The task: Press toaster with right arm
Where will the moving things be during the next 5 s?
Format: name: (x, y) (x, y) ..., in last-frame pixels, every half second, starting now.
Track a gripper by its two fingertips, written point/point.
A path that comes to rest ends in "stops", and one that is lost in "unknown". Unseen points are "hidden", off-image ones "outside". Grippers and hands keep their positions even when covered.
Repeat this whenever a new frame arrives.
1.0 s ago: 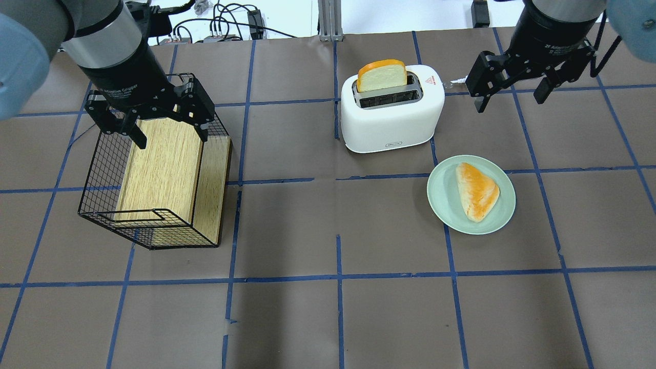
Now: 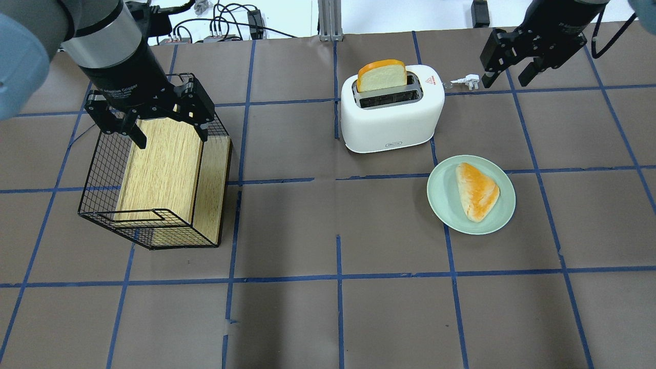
right gripper: (486, 87)/(523, 85) (474, 79)/(492, 79) (464, 75)/(468, 76) (458, 78)/(462, 79) (451, 80)/(455, 81) (448, 84)/(452, 85) (445, 89)/(449, 90) (446, 89)/(450, 90) (446, 86)/(453, 87) (443, 72)/(464, 72) (446, 52)/(483, 48)

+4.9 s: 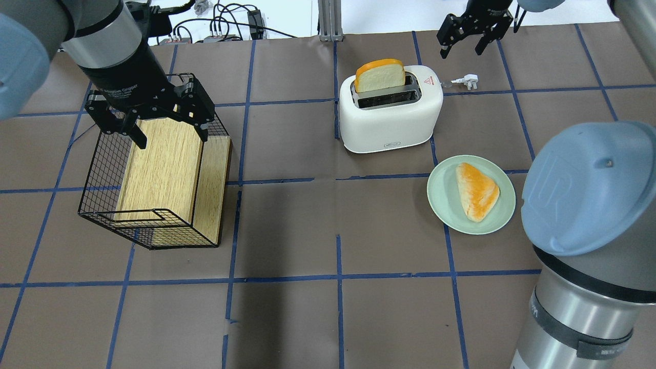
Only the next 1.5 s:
right gripper: (444, 56)/(479, 54) (458, 36)/(502, 27) (480, 51)/(535, 39) (491, 95)/(549, 84)

